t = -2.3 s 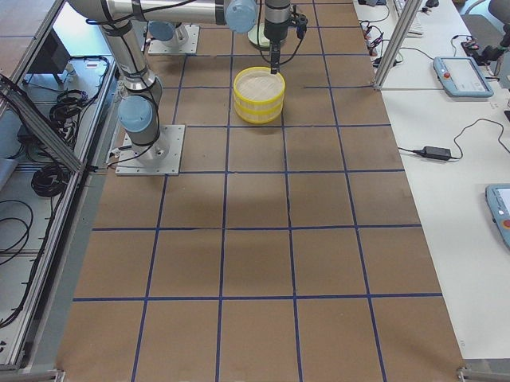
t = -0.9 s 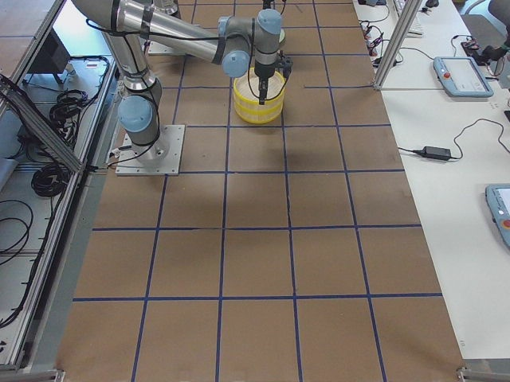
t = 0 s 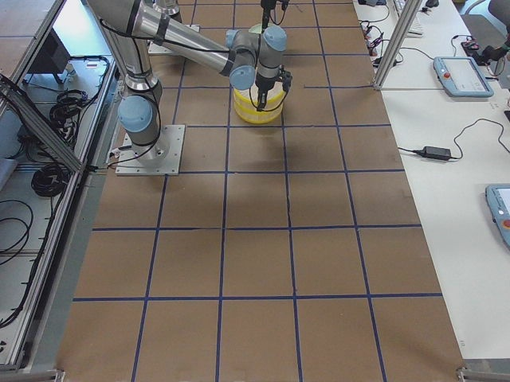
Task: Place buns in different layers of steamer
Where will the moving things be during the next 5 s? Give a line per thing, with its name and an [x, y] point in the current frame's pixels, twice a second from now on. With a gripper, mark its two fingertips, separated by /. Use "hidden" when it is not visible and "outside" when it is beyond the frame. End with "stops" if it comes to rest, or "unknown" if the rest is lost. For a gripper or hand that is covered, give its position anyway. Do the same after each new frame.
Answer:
yellow steamer layer: [259, 89] [260, 87] [262, 85] [266, 80] [270, 76] [267, 80] [265, 83] [262, 85] [261, 84] stops
robot's left gripper: [263, 25]/[263, 32] [263, 25]/[263, 32] [262, 32]/[261, 38] [261, 36]/[261, 41] [262, 37]/[261, 39] [268, 30]/[268, 30] [272, 41]/[272, 41] [264, 75]/[264, 76] [264, 77]/[265, 81] [276, 48]/[279, 55] [279, 28]/[278, 37]
robot's right gripper: [259, 103]/[259, 111] [259, 106]/[259, 108] [261, 100]/[261, 102] [266, 91]/[266, 93] [269, 89]/[269, 90] [268, 90]/[268, 92] [266, 99]/[266, 101] [264, 101]/[265, 102] [263, 101]/[263, 102] [260, 98]/[260, 100] [260, 95]/[260, 96]

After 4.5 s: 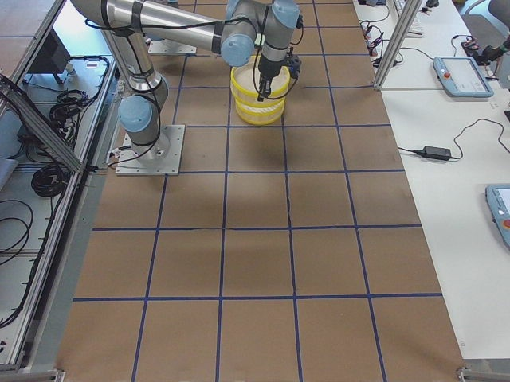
robot's left gripper: [276, 49]/[279, 57] [279, 29]/[279, 38] [272, 20]/[270, 28] [269, 23]/[267, 30] [268, 27]/[267, 33] [268, 27]/[268, 28] [268, 19]/[268, 20] stops

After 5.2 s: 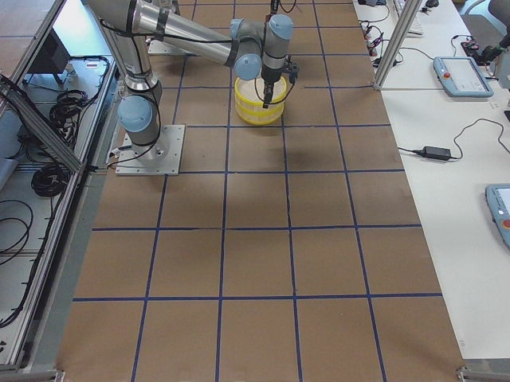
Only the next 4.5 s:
robot's left gripper: [271, 17]/[271, 17] [265, 39]/[265, 39] [264, 67]/[265, 67] [260, 68]/[262, 73] [262, 42]/[265, 53] outside/[265, 4] outside stops
robot's right gripper: [266, 94]/[265, 107] [273, 82]/[271, 98] [275, 65]/[274, 82] [278, 60]/[277, 77] [275, 58]/[274, 75] [272, 55]/[272, 72] stops

